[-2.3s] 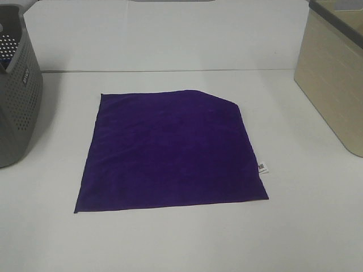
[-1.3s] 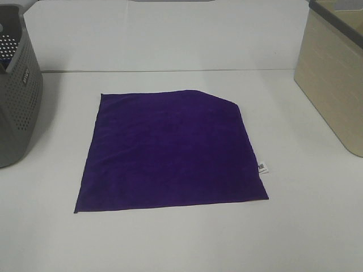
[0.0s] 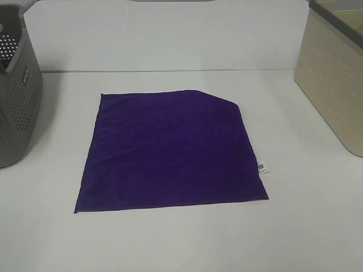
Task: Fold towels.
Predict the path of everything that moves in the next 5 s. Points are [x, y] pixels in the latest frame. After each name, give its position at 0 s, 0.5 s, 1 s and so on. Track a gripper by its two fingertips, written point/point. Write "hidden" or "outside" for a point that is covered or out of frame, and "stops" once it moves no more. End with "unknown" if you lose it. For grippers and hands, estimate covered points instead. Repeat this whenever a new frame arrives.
left gripper: outside outside outside outside outside [32, 196]/[1, 208] [56, 192]/[15, 203] [69, 193]/[25, 203] [75, 188]/[32, 201] [85, 184]/[46, 200] [118, 188]/[82, 202]
right gripper: outside outside outside outside outside [266, 140]/[307, 157] [254, 159]/[291, 176] [248, 165]/[282, 183] [247, 164]/[280, 182] [246, 163]/[279, 182] [240, 170]/[263, 183]

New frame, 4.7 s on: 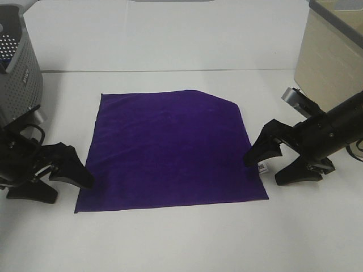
purple towel: [170, 152] [174, 151] [175, 150] [175, 144] [175, 123] [175, 114] stops
left gripper: [91, 185]/[55, 201] [138, 191]/[104, 202] [128, 201]/[123, 204] [123, 191]/[118, 193] [122, 136]/[118, 138] [124, 109]/[120, 111] [128, 108]/[124, 110] [132, 108]/[127, 110] [135, 111]/[124, 112] [130, 103]/[95, 100] [114, 107]/[83, 116]
right gripper: [245, 163]/[277, 181] [237, 177]/[252, 185] [230, 189]/[234, 191] [240, 174]/[244, 175] [240, 118]/[244, 120] [237, 93]/[241, 95] [233, 95]/[237, 97] [228, 98]/[233, 99] [219, 99]/[231, 102] [212, 87]/[242, 90] [219, 76]/[251, 80]

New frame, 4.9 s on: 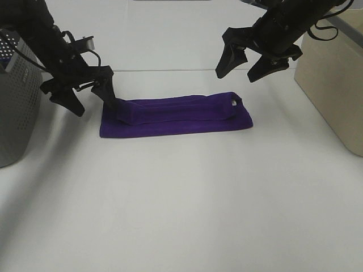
purple towel: [176, 116] [176, 116] [178, 117] [181, 117] [158, 115] [178, 114] [193, 113] [201, 116] stops
left gripper: [113, 107]/[81, 115] [120, 109]/[92, 122] [125, 113]/[107, 122] [130, 118]/[121, 122] [113, 102]/[109, 104] [166, 96]/[162, 99] [197, 96]/[193, 100] [228, 88]/[206, 96] [210, 71]/[185, 81] [150, 28]/[114, 29] outside
right gripper: [218, 76]/[251, 80] [219, 76]/[252, 79] [221, 82]/[254, 86] [223, 89]/[256, 94] [226, 97]/[259, 103] [227, 92]/[260, 98] [229, 72]/[263, 80] [225, 62]/[258, 73] [228, 56]/[262, 67] [234, 56]/[270, 66] [291, 25]/[339, 28]

